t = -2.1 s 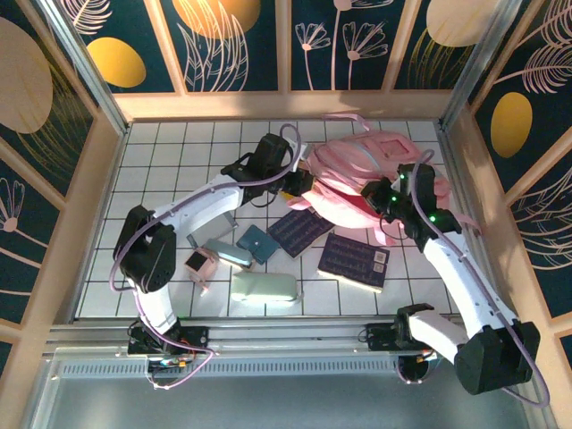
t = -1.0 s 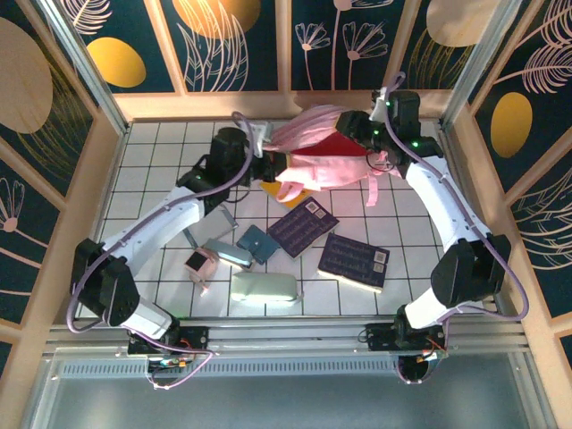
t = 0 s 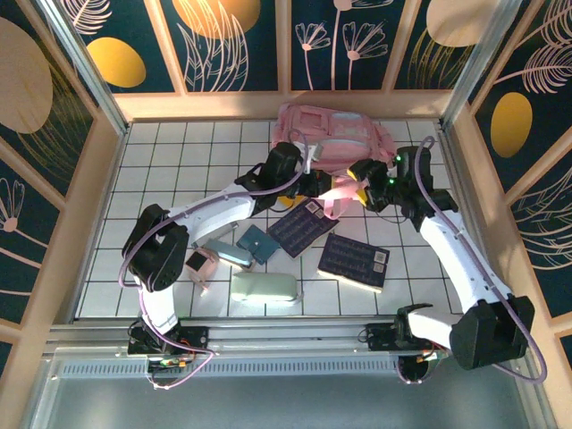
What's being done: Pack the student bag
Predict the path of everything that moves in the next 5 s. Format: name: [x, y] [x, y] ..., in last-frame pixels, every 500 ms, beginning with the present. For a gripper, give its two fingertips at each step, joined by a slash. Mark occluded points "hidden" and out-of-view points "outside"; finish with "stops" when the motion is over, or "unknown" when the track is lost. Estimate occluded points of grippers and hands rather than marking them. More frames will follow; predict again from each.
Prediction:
pink backpack: [333, 151] [333, 151] [332, 151] [332, 151] [336, 149] [339, 145] [336, 140] [332, 134] [282, 142] [263, 163] [263, 169]
robot's left gripper: [333, 182]/[333, 182] [333, 186]/[334, 186] [331, 191]/[331, 191] [327, 189]/[328, 189] [306, 176]/[307, 176] [292, 160]/[292, 160] [288, 145]/[292, 144] [241, 131]/[256, 126] [197, 114]/[218, 108] [214, 129]/[234, 125] [256, 158]/[271, 155]
robot's right gripper: [350, 172]/[357, 191] [342, 168]/[346, 186] [338, 182]/[339, 186] [348, 179]/[348, 180] [360, 169]/[360, 169] [364, 161]/[364, 161] [366, 157]/[366, 157] [355, 136]/[355, 136] [261, 131]/[261, 131] [302, 175]/[302, 175] [314, 172]/[332, 177]

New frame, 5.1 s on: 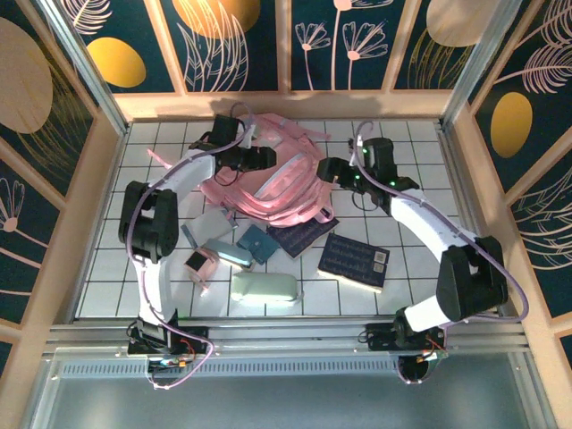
pink backpack: [264, 170] [264, 170] [264, 169] [264, 166] [263, 166] [259, 167] [259, 168] [259, 169] [258, 167] [247, 158] [249, 159]
robot's left gripper: [262, 163]/[276, 161] [278, 171]/[284, 169] [284, 174]/[286, 174] [282, 158]/[283, 158] [275, 148]/[275, 148] [250, 132]/[264, 132] [272, 150]/[296, 159] [263, 152]/[285, 161] [268, 149]/[268, 149] [250, 132]/[251, 132] [260, 141]/[260, 141]
robot's right gripper: [319, 169]/[335, 174] [323, 176]/[337, 181] [319, 179]/[330, 184] [317, 166]/[326, 175] [312, 158]/[318, 167] [305, 146]/[305, 146] [288, 130]/[288, 130] [287, 130]/[287, 131] [285, 120]/[289, 139] [303, 126]/[318, 135] [265, 233]/[277, 213]

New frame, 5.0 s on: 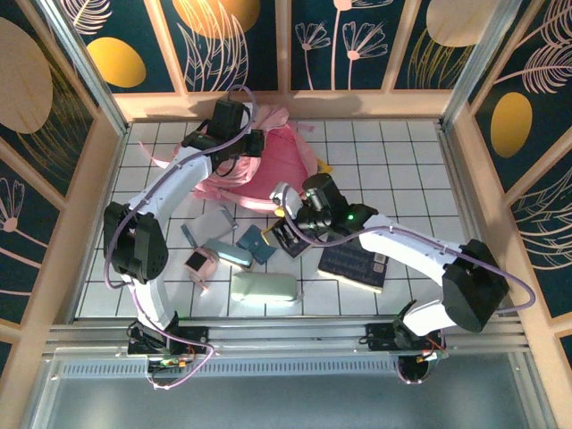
pink backpack: [249, 159] [251, 162] [251, 162] [251, 163] [252, 163] [255, 164] [261, 164] [261, 158] [259, 156] [258, 157] [259, 161]
pale green pencil case: [264, 287] [264, 287] [264, 287] [264, 285] [268, 258] [284, 182] [269, 156] [257, 154] hidden hidden hidden
robot's left gripper: [260, 141]/[260, 141] [263, 145]/[264, 144] [264, 145]/[264, 145] [264, 145]/[264, 145] [262, 143]/[263, 143] [251, 133]/[252, 133] [255, 128]/[255, 128] [256, 124]/[257, 124] [252, 120]/[252, 120] [251, 119]/[252, 119] [259, 130]/[259, 130]
robot's right gripper: [265, 232]/[278, 213] [270, 274]/[275, 247] [274, 301]/[277, 270] [274, 306]/[278, 277] [273, 280]/[277, 262] [282, 196]/[295, 190] [260, 166]/[271, 171] [244, 141]/[260, 159] [247, 141]/[268, 152] [268, 140]/[294, 139] [250, 228]/[262, 201]

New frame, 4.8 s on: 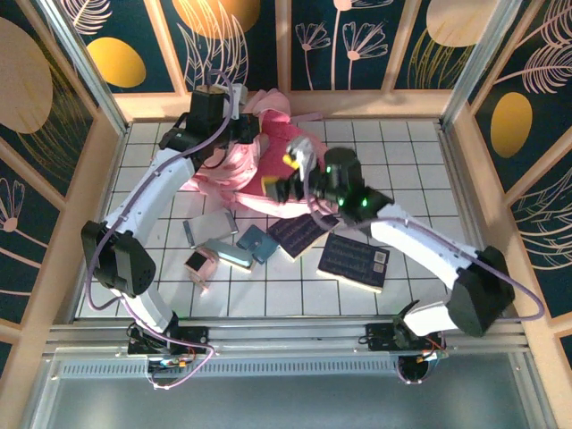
light blue glasses case: [228, 253] [228, 253] [228, 253] [238, 236] [248, 219] [255, 197] [259, 172] [264, 148] stops
robot's left gripper: [255, 123]/[256, 123] [260, 138]/[261, 138] [258, 139]/[258, 139] [258, 139]/[258, 139] [257, 138]/[258, 138] [254, 135]/[255, 135] [255, 136]/[255, 136] [255, 137]/[255, 137] [249, 133]/[250, 133] stops
robot's right gripper: [264, 179]/[285, 159] [244, 268]/[252, 240] [237, 265]/[245, 242] [237, 258]/[240, 249] [249, 246]/[253, 237] [286, 207]/[292, 200] [288, 164]/[297, 160] [281, 150]/[289, 144] [274, 158]/[292, 145] [282, 156]/[303, 144] [226, 258]/[239, 229]

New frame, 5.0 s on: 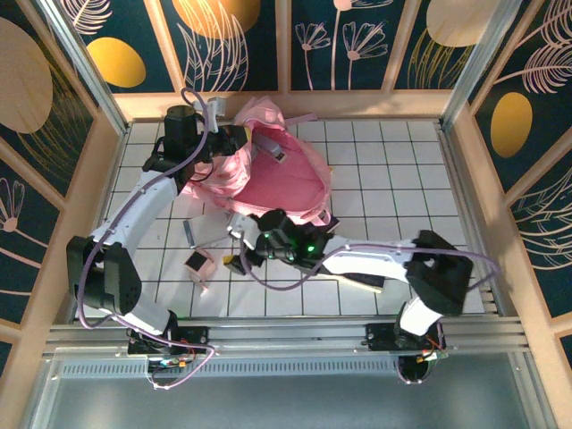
pink backpack: [259, 166] [259, 166] [259, 166] [259, 166] [259, 166] [259, 166] [259, 167] [258, 167] [257, 169] [257, 168] [246, 159]
light blue glasses case: [266, 146] [266, 146] [266, 146] [266, 146] [266, 146] [266, 146] hidden hidden hidden [265, 146] [252, 142]
pink charger with cable: [201, 265] [201, 265] [201, 265] [201, 265] [203, 265] [216, 248] [237, 207] [258, 166] hidden hidden hidden
robot's left gripper: [247, 131]/[247, 131] [247, 131]/[247, 131] [247, 131]/[247, 131] [247, 131]/[247, 131] [247, 131]/[247, 131] [247, 132]/[247, 131] [246, 131]/[247, 131] [245, 130]/[245, 130] [245, 130]/[246, 130] [244, 129]/[244, 129] [235, 118]/[235, 118]
robot's right gripper: [226, 257]/[239, 228] [199, 272]/[214, 242] [189, 270]/[205, 242] [192, 269]/[207, 244] [191, 268]/[200, 250] [215, 250]/[227, 233] [261, 187]/[278, 174] [256, 159]/[273, 152] [236, 163]/[258, 158] [253, 144]/[283, 140] [294, 134]/[327, 135]

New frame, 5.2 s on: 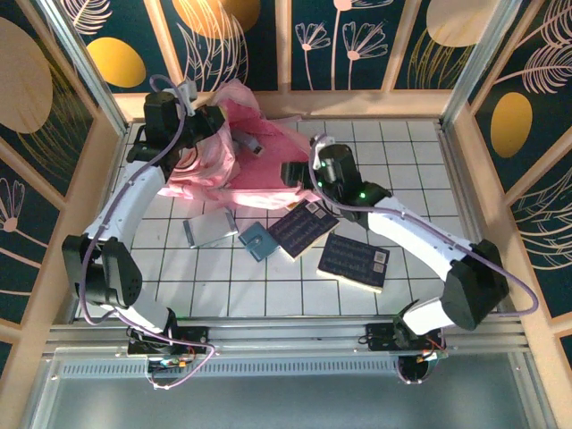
pink backpack: [239, 154] [219, 159] [215, 166] [216, 171] [216, 172] [217, 172] [217, 172] [218, 173] [219, 175] [220, 172] [220, 169]
light blue glasses case: [244, 139] [218, 143] [205, 151] [204, 157] [203, 157] [203, 157] [203, 157] [206, 158] [214, 160] [219, 159] [223, 158]
teal wallet: [258, 241] [258, 241] [258, 241] [258, 241] [257, 243] [254, 246] [255, 247] [269, 245] [267, 198] [259, 194] [251, 189]
robot's left gripper: [221, 112]/[221, 112] [192, 110]/[193, 110] [191, 134]/[192, 134] [196, 142]/[197, 142] [197, 142]/[197, 142] [197, 142]/[197, 142] [197, 142]/[198, 142] [204, 144]/[205, 143] [211, 144]/[211, 143] [217, 147]/[217, 147] [208, 140]/[208, 139]
robot's right gripper: [287, 165]/[315, 162] [276, 195]/[301, 189] [250, 231]/[269, 220] [253, 242]/[273, 228] [247, 253]/[270, 235] [246, 261]/[269, 240] [249, 260]/[267, 245] [263, 257]/[281, 244] [263, 208]/[282, 200] [240, 184]/[259, 178] [257, 202]/[273, 194]

